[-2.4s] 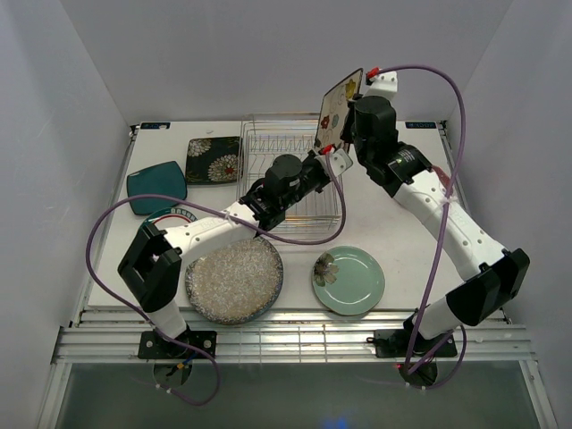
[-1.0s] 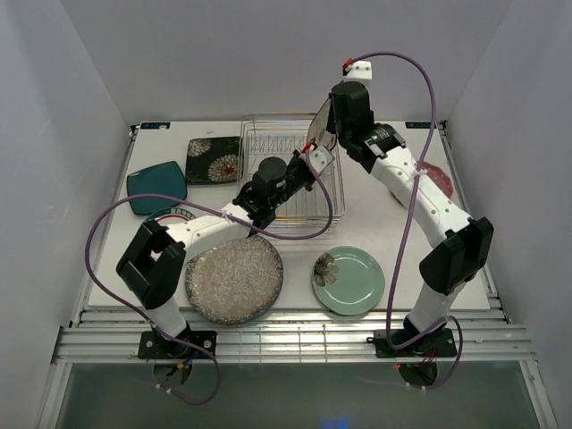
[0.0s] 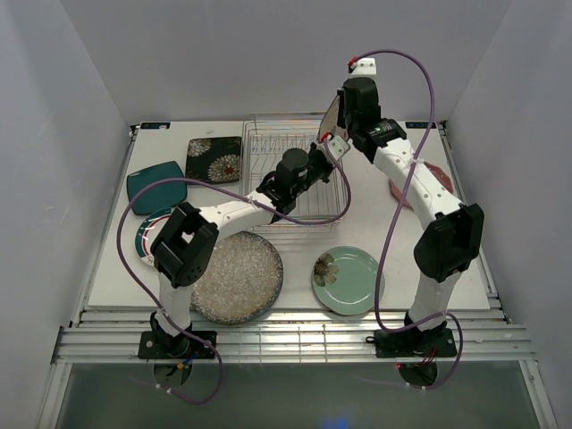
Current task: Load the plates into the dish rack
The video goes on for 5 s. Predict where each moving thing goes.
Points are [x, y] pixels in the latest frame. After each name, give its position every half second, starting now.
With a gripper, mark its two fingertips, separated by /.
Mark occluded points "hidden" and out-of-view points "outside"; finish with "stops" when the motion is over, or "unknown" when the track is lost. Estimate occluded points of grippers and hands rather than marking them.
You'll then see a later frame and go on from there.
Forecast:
cream square floral plate: [334, 124] [332, 122] [328, 126] [323, 139] [322, 144] [322, 149] [321, 148] stops
robot's left gripper: [338, 150]/[341, 153] [336, 150]/[339, 153] [334, 152]/[337, 155] [328, 158]/[331, 161] [326, 162]/[330, 165] [315, 157]/[329, 169] [302, 150]/[323, 167] [252, 136]/[277, 147] [234, 157]/[258, 161] [233, 169]/[245, 170] [238, 164]/[241, 164]
robot's right gripper: [345, 110]/[347, 110] [341, 110]/[342, 110] [338, 112]/[339, 112] [333, 119]/[334, 119] [331, 124]/[332, 123] stops

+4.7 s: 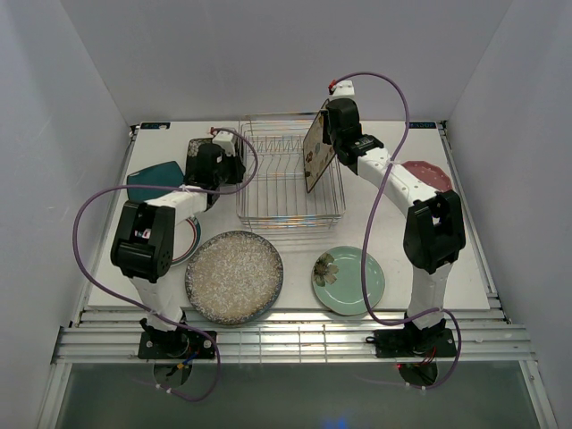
robot's right gripper: [331, 127]/[332, 127] [332, 127]/[332, 127] [331, 127]/[332, 127] [328, 116]/[333, 116] [329, 117]/[343, 117] [343, 153]/[356, 153] [345, 189]/[357, 189] [336, 183]/[347, 183] [334, 190]/[344, 190] [335, 185]/[338, 185] [338, 180]/[341, 180]

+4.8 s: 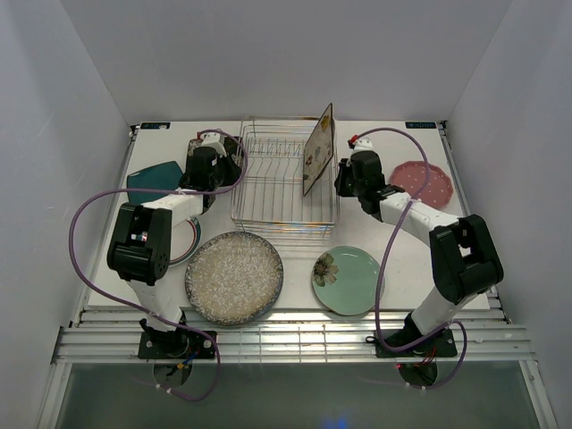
robot's left gripper: [238, 170]/[241, 170] [241, 172]/[245, 171] [242, 168]/[247, 168] [242, 168]/[247, 168] [242, 168]/[247, 168] [240, 168]/[249, 168] [239, 168]/[249, 168] [241, 169]/[250, 169] [244, 169]/[253, 169] stops
robot's right gripper: [336, 182]/[339, 182] [342, 177]/[344, 177] [342, 171]/[344, 171] [342, 166]/[343, 166] [343, 164]/[343, 164] [340, 159]/[348, 160] [347, 163]/[358, 164] [364, 174]/[377, 177] [386, 182]/[405, 195] [403, 190]/[418, 208] [412, 203]/[421, 223]

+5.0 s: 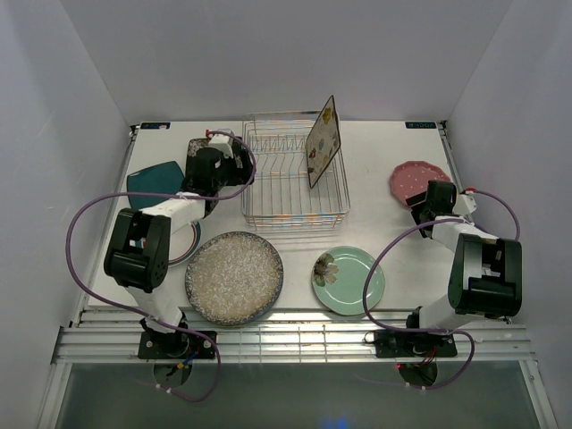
pink polka-dot plate: [421, 185] [421, 185] [421, 185] [421, 183] [421, 182] [419, 191] [419, 198] [419, 201] [419, 194] [414, 186] [394, 181]
robot's right gripper: [412, 203]/[422, 223] [415, 205]/[421, 223] [419, 200]/[422, 217] [422, 197]/[423, 210] [422, 206]/[422, 207] [421, 217]/[421, 218] [424, 225]/[424, 226] [432, 225]/[432, 226] [436, 219]/[437, 219] [432, 213]/[433, 213] [417, 199]/[418, 200]

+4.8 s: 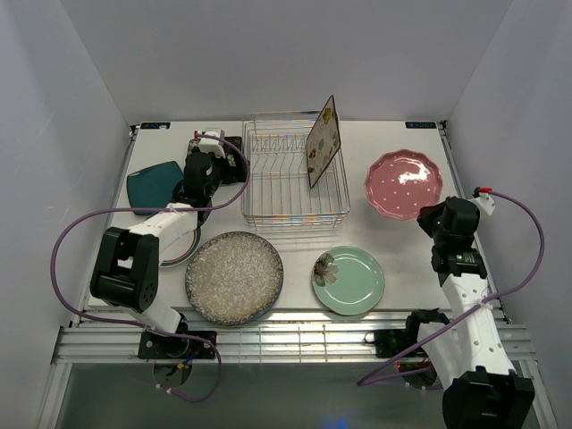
pink polka-dot plate: [403, 185] [376, 174] [350, 163] [322, 141] [308, 132] [318, 123] [321, 123] [323, 119] [315, 119] [313, 120] [319, 125]
robot's right gripper: [424, 208]/[424, 209] [401, 188]/[402, 189] [382, 178]/[383, 179] [352, 151]/[353, 151] [337, 137]/[338, 137] [331, 123]/[331, 123] [330, 115]/[331, 115] [336, 115]/[337, 115] [324, 115]/[325, 115] [326, 114]/[327, 114] [329, 120]/[330, 120]

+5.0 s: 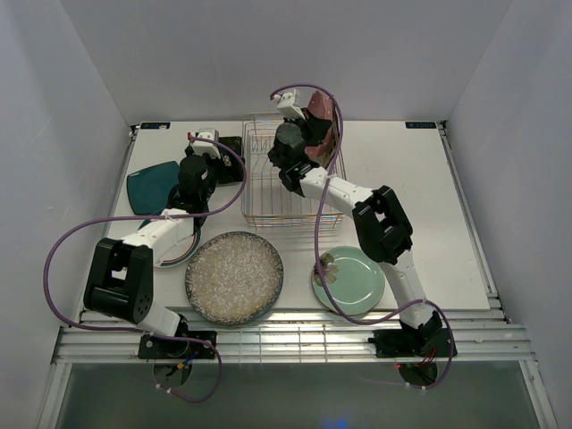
pink polka-dot plate: [319, 125] [317, 131] [313, 136] [311, 142] stops
robot's left gripper: [217, 158]/[243, 159] [217, 158]/[243, 159] [216, 157]/[243, 158] [214, 157]/[240, 157] [205, 157]/[232, 154] stops
robot's right gripper: [329, 120]/[330, 120] [327, 125]/[327, 124] [324, 127]/[324, 127] [321, 136]/[322, 136] [317, 139]/[319, 138] [311, 134]/[324, 133] [306, 128]/[331, 127] [311, 141]/[341, 139] [334, 159]/[366, 162] [358, 204]/[388, 212] [373, 223]/[403, 233]

